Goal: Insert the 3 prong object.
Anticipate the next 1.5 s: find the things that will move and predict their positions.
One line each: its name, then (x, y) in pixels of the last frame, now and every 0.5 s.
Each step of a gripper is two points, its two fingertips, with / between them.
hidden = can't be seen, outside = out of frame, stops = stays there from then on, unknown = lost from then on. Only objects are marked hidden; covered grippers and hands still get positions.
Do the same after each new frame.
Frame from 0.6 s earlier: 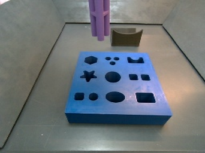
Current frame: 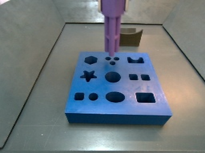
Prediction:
purple three-prong peg: (113, 23) (114, 31) (112, 36) (109, 40)
robot gripper: (100, 12)/(127, 12) (103, 21)/(128, 21) (100, 27)/(125, 27) (97, 30)/(121, 31)

